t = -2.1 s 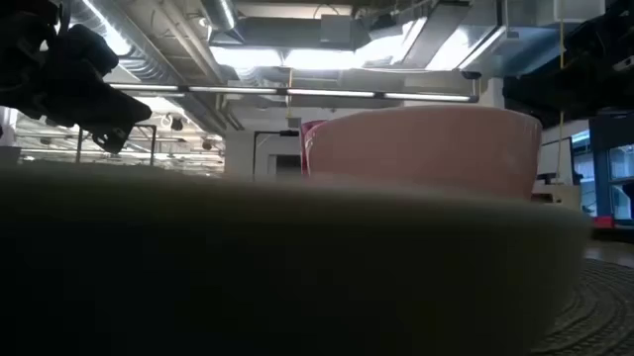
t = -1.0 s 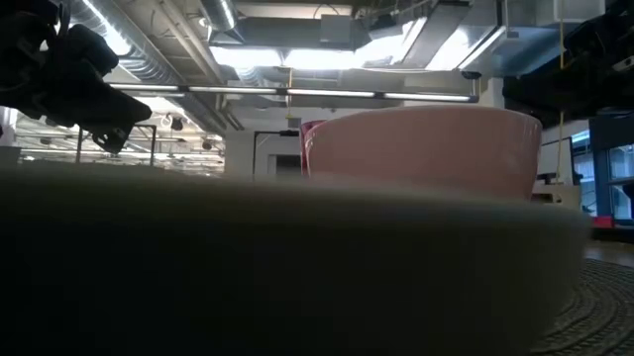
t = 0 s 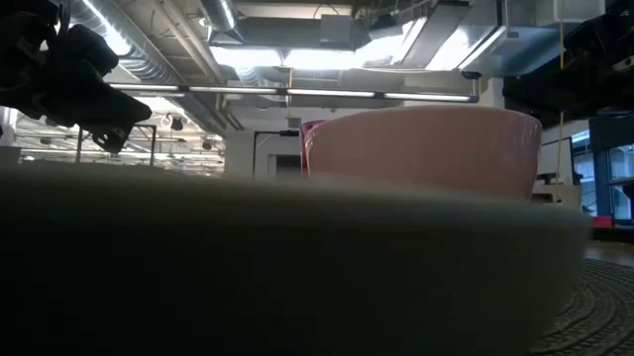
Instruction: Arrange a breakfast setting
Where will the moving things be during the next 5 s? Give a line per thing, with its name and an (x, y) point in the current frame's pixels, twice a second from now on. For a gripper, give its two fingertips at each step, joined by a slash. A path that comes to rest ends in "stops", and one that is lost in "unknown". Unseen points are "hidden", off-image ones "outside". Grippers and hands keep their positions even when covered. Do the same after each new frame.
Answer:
left gripper: (151, 114)/(149, 108) (151, 114)/(149, 108) (151, 114)/(149, 108) (161, 71)/(159, 65) (162, 14)/(160, 9) outside outside outside outside outside outside
right gripper: (502, 93)/(504, 80) (501, 90)/(503, 78) (492, 74)/(494, 65) (498, 68)/(500, 61) (506, 70)/(509, 62) (516, 73)/(521, 64) (519, 50)/(523, 44) (518, 11)/(522, 4) (472, 5)/(477, 2) (436, 0)/(442, 0) outside

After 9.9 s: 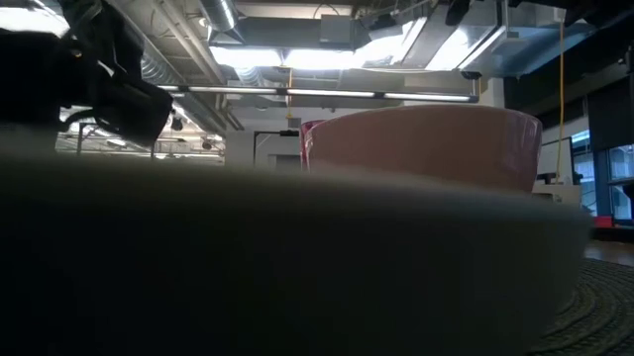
orange and white cereal bag: hidden hidden hidden hidden (15, 80) (34, 83) (64, 85) (111, 88) (158, 91) (180, 94) (196, 101)
left gripper: outside outside outside outside (1, 85)/(37, 88) (3, 88)/(66, 90) (25, 91)/(102, 92) (74, 95)/(148, 96) (124, 99)/(193, 99) (149, 101)/(213, 101) (163, 107)/(228, 107)

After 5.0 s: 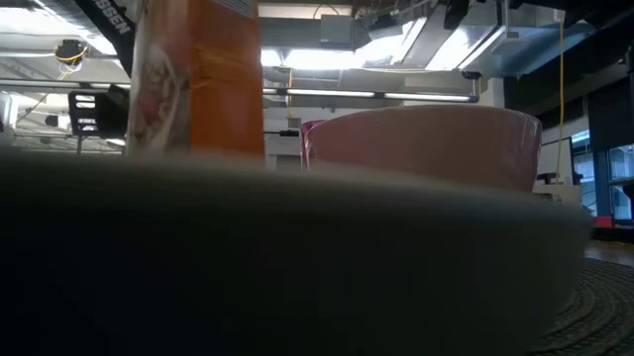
left gripper: (163, 107)/(228, 107) outside outside outside outside outside outside outside (42, 93)/(36, 50) (72, 116)/(71, 95) (87, 130)/(84, 111)

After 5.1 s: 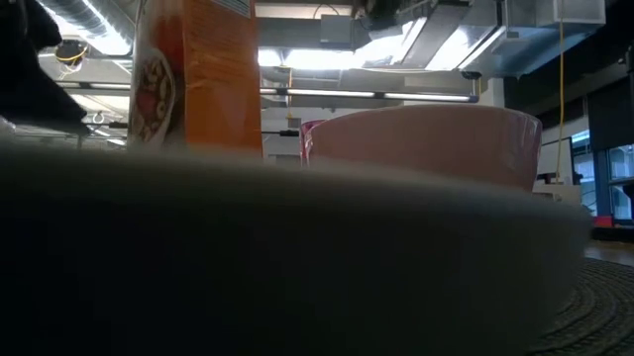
left gripper: (90, 133)/(86, 114) (107, 140)/(103, 127) (123, 148)/(120, 140) (144, 144)/(142, 133) (158, 133)/(157, 119) (166, 133)/(163, 119) (158, 138)/(157, 124) (149, 138)/(147, 124) (128, 140)/(128, 126) (108, 142)/(113, 129) (78, 153)/(103, 137)
right gripper: outside outside outside outside (232, 10)/(223, 0) (238, 31)/(223, 0) (241, 42)/(228, 0) (258, 71)/(238, 5) (274, 93)/(256, 7) (284, 102)/(271, 13) (294, 105)/(283, 20)

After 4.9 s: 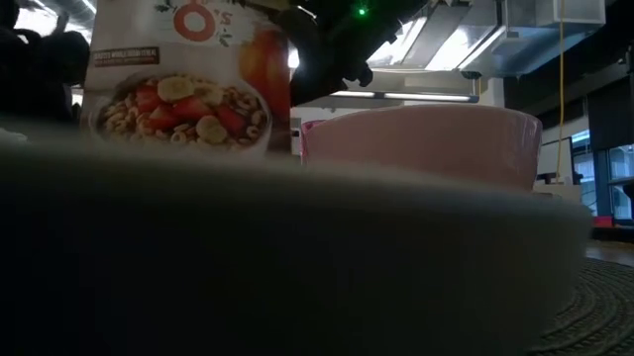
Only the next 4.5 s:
orange and white cereal bag: (186, 101) (188, 117) hidden hidden hidden hidden hidden hidden hidden hidden
left gripper: (84, 150)/(107, 136) (54, 163)/(87, 138) (57, 163)/(89, 143) (91, 141)/(117, 124) (125, 119)/(144, 105) (157, 122)/(181, 105) (197, 139)/(214, 126) (206, 157)/(222, 147) (193, 175)/(213, 168) (181, 194)/(205, 189)
right gripper: (288, 105)/(277, 17) (316, 104)/(303, 35) (320, 102)/(304, 34) (299, 87)/(299, 32) (279, 72)/(294, 30) (257, 47)/(278, 20) (255, 28)/(272, 11) (255, 17)/(269, 6) (258, 13)/(268, 3) (260, 9)/(268, 1)

